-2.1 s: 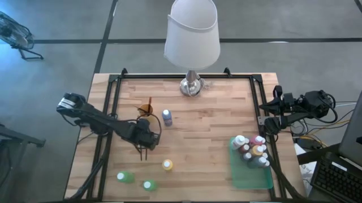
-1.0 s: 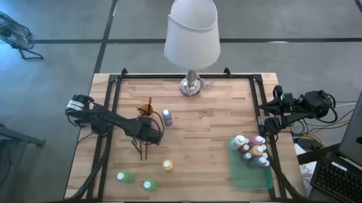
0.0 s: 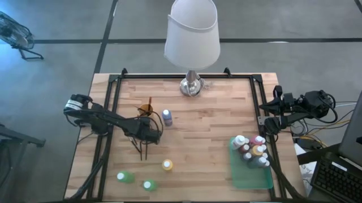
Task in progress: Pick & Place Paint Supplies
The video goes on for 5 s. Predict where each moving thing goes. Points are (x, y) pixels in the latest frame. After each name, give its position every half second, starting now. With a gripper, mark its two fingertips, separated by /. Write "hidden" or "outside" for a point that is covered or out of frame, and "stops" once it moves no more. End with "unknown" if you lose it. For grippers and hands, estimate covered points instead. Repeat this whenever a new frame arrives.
dark thin paintbrush: (147, 147) (147, 147) (146, 146) (145, 145) (150, 143) (158, 138) (164, 132) hidden hidden hidden hidden
robot's left gripper: (144, 133)/(150, 134) (146, 133)/(149, 133) (148, 132)/(148, 132) (149, 132)/(149, 132) (158, 130)/(158, 130) (166, 125)/(166, 125) (178, 117)/(178, 117) (178, 105)/(178, 105) (170, 94)/(170, 94) (164, 85)/(164, 85) (152, 78)/(152, 78)

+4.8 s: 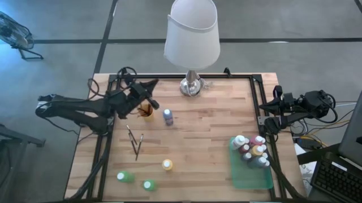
dark thin paintbrush: hidden hidden (148, 98) (148, 99) (146, 103) (145, 104) (146, 105) (148, 106) (148, 107) (148, 107) hidden
robot's left gripper: (158, 79)/(158, 79) (145, 82)/(145, 82) (145, 87)/(145, 87) (148, 90)/(148, 90) (144, 93)/(144, 93) (145, 95)/(145, 95) (146, 97)/(146, 97) (148, 99)/(148, 99) (148, 99)/(148, 99) (145, 97)/(148, 98) (148, 92)/(151, 95)

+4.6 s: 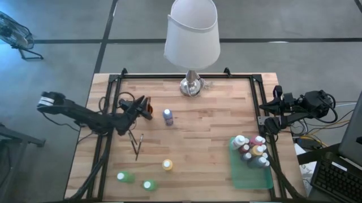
robot's left gripper: (144, 96)/(147, 97) (149, 92)/(151, 95) (155, 91)/(157, 95) (164, 100)/(166, 104) (166, 110)/(168, 114) (158, 119)/(161, 123) (157, 133)/(160, 136) (152, 133)/(155, 136) (146, 135)/(150, 137) (139, 133)/(147, 137) (140, 136)/(148, 138)

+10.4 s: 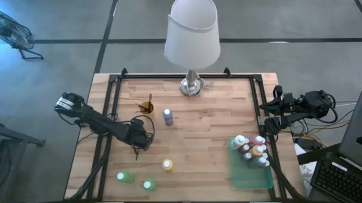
robot's left gripper: (142, 134)/(144, 134) (143, 134)/(144, 135) (143, 134)/(143, 134) (145, 134)/(145, 134) (151, 128)/(151, 128) (153, 115)/(153, 115) (147, 100)/(147, 100) (142, 90)/(142, 90) (139, 85)/(139, 85) (140, 88)/(140, 88) (144, 91)/(144, 91)

